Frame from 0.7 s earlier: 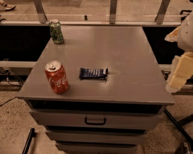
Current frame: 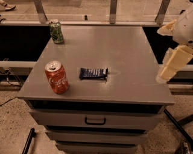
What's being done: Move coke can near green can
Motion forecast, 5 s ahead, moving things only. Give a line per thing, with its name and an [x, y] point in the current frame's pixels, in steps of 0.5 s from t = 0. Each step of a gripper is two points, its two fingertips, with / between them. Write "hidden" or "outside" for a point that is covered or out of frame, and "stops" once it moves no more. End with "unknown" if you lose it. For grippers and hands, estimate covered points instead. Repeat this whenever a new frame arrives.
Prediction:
red coke can: [57, 77] [57, 77] [57, 77] [57, 77] [57, 77] [57, 77] [57, 77] [57, 77] [56, 78] [56, 78] [62, 69]
robot gripper with yellow fingers: [159, 80]/[158, 32] [121, 68]/[125, 24] [86, 61]/[95, 16] [63, 61]/[77, 14] [64, 69]/[78, 26] [64, 79]/[77, 42] [61, 88]/[73, 51] [57, 95]/[68, 55] [52, 93]/[62, 63] [49, 88]/[58, 70] [56, 77]/[64, 61]

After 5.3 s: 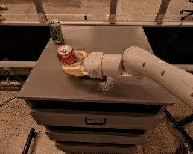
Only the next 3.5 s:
red coke can: [68, 60] [76, 47] [78, 37] [73, 33] [70, 32] [67, 34] [68, 37] [68, 37]
robot gripper with yellow fingers: [62, 67]/[69, 53] [71, 53]/[78, 41] [73, 42]/[80, 32] [68, 37]/[75, 28] [65, 37]/[72, 28] [62, 38]/[69, 30] [58, 43]/[70, 28] [62, 47]/[80, 27]

